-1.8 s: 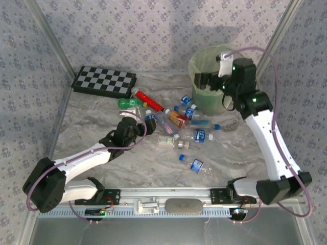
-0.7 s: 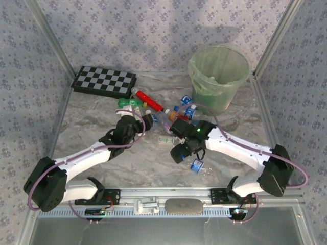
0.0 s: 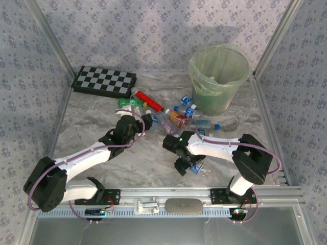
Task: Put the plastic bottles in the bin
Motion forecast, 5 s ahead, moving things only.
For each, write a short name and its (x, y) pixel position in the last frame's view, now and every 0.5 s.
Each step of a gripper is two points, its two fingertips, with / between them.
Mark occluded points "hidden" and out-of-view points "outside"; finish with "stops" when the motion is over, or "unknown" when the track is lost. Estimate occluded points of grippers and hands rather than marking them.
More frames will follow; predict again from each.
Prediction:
clear bottle with blue cap and label: (196, 166) (192, 168) (184, 160) (184, 122) (189, 82) (212, 64) (221, 59) (215, 69) (211, 73) stops
robot's left gripper: (131, 119)/(148, 115) (131, 119)/(147, 115) (130, 119)/(146, 114) (126, 121)/(142, 117) (125, 123)/(142, 119) (127, 124)/(143, 119) (127, 124)/(143, 120) (127, 125)/(143, 121) (126, 125)/(142, 121) (116, 124)/(132, 118) (122, 118)/(138, 113)
robot's right gripper: (185, 171)/(198, 160) (187, 170)/(195, 163) (181, 165)/(188, 159) (175, 120)/(182, 117) (186, 77)/(194, 74) (217, 51)/(227, 51) (217, 57)/(226, 57) (209, 69)/(221, 70) (209, 58)/(228, 60) (196, 76)/(215, 74) (182, 102)/(199, 99)

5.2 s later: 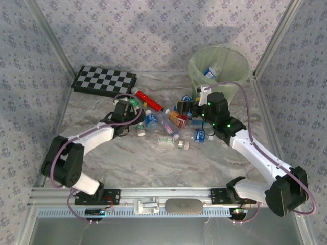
clear bottle with white-green label: (139, 121) (139, 121) (138, 121) (136, 121) (135, 119) (145, 115) (151, 116) (157, 117) (162, 113) (178, 90) (198, 72)
robot's left gripper: (125, 118)/(141, 113) (128, 123)/(144, 119) (128, 124)/(142, 121) (131, 123)/(139, 121) (131, 122)/(140, 120) (140, 117)/(149, 118) (151, 118)/(160, 121) (154, 119)/(162, 123) (148, 115)/(161, 119) (116, 120)/(131, 115) (116, 125)/(131, 118)
robot's right gripper: (179, 102)/(196, 100) (179, 102)/(196, 100) (178, 103)/(195, 101) (177, 103)/(194, 101) (175, 104)/(192, 101) (163, 103)/(177, 101) (155, 104)/(168, 104) (154, 106)/(162, 106) (158, 105)/(165, 104) (173, 79)/(182, 76) (205, 51)/(218, 48)

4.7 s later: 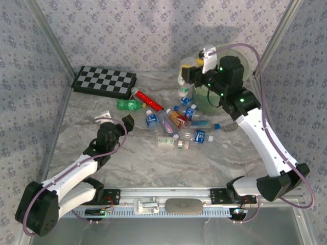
clear bottle with white-green label: (186, 77) (206, 69) (226, 61) (222, 71) (221, 77) (222, 79) stops
robot's left gripper: (113, 122)/(129, 116) (119, 127)/(134, 121) (122, 127)/(136, 120) (123, 126)/(137, 120) (124, 126)/(138, 120) (131, 123)/(145, 119) (141, 123)/(158, 121) (147, 126)/(164, 126) (144, 130)/(161, 129) (146, 130)/(158, 130) (144, 130)/(154, 130)
robot's right gripper: (183, 67)/(194, 62) (222, 43)/(236, 41) (228, 47)/(240, 48) (216, 61)/(227, 62) (212, 59)/(231, 61) (215, 58)/(236, 59) (195, 97)/(213, 96) (192, 101)/(209, 102) (191, 101)/(208, 102) (188, 100)/(205, 102) (185, 100)/(202, 103)

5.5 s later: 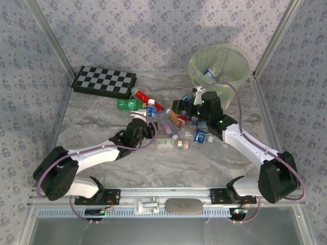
blue-label bottle with white cap: (151, 115) (156, 113) (160, 112) (162, 110) (172, 97) (207, 72) (228, 60) (227, 71) (225, 80) hidden (226, 82)
robot's left gripper: (145, 122)/(155, 123) (154, 118)/(163, 120) (156, 118)/(164, 121) (154, 117)/(166, 120) (139, 115)/(156, 117) (129, 122)/(145, 118) (128, 123)/(144, 119) (125, 125)/(142, 120) (122, 125)/(138, 119) (116, 116)/(132, 111) (116, 102)/(133, 99)
robot's right gripper: (173, 103)/(188, 104) (160, 105)/(172, 105) (155, 107)/(164, 107) (155, 107)/(161, 107) (168, 92)/(176, 91) (198, 58)/(208, 56) (230, 52)/(241, 53) (221, 65)/(233, 67) (217, 58)/(236, 61) (190, 83)/(209, 81) (168, 116)/(185, 112)

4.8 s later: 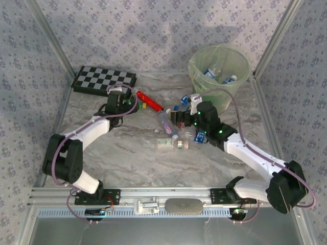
green bottle with yellow cap: (131, 105) (131, 105) (132, 108) (133, 110) (134, 114) (135, 114) (136, 112) (158, 103) (171, 106) (171, 106) (179, 100)
robot's left gripper: (117, 106)/(134, 102) (117, 94)/(133, 93) (124, 95)/(139, 95) (125, 102)/(140, 103) (127, 111)/(142, 113) (130, 116)/(141, 118) (131, 115)/(140, 117) (153, 108)/(161, 111) (165, 110)/(173, 115) (164, 108)/(174, 115) (151, 104)/(168, 112)
robot's right gripper: (173, 112)/(190, 109) (167, 116)/(184, 113) (168, 116)/(185, 113) (168, 116)/(185, 113) (167, 117)/(184, 114) (166, 117)/(183, 114) (166, 115)/(183, 113) (167, 100)/(181, 99) (164, 101)/(174, 101) (164, 102)/(171, 103) (174, 93)/(182, 93)

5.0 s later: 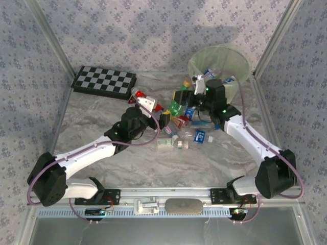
green bottle with yellow cap: (179, 100) (212, 64) (219, 66) (223, 69) (221, 74) stops
clear bottle with white-green label: (172, 143) (172, 143) (172, 143) (172, 143) (172, 143) (172, 143) (172, 143) (172, 143) (173, 143) (169, 140) (165, 137)
robot's left gripper: (151, 104)/(168, 112) (136, 109)/(153, 111) (129, 115)/(146, 114) (129, 116)/(146, 114) (128, 116)/(146, 114) (129, 117)/(146, 115) (129, 118)/(146, 115) (114, 118)/(129, 111) (101, 125)/(115, 115) stops
robot's right gripper: (174, 94)/(182, 93) (205, 58)/(218, 55) (223, 52)/(236, 52) (216, 64)/(228, 65) (217, 60)/(234, 61) (209, 73)/(229, 72) (183, 113)/(199, 109) (159, 144)/(171, 133) (163, 154)/(171, 138) (168, 154)/(173, 143) (164, 152)/(168, 144)

